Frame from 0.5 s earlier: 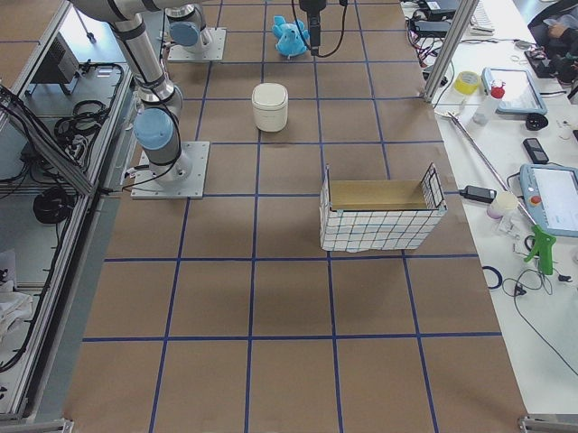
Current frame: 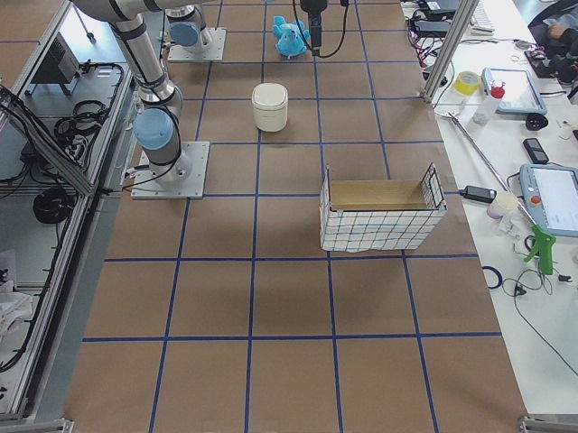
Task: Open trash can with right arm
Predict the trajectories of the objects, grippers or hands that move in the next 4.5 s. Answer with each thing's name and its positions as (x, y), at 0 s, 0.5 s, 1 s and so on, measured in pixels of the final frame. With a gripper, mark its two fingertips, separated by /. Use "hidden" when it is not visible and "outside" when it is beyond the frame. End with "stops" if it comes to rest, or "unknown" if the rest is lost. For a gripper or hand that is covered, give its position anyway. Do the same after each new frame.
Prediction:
black robot gripper: (314, 55)/(317, 55) (307, 61)/(309, 61) (298, 68)/(301, 68) (282, 77)/(284, 77) (276, 95)/(279, 95) (278, 87)/(281, 87) (281, 78)/(284, 78) (289, 69)/(292, 69) (302, 60)/(305, 60) (315, 51)/(317, 51)

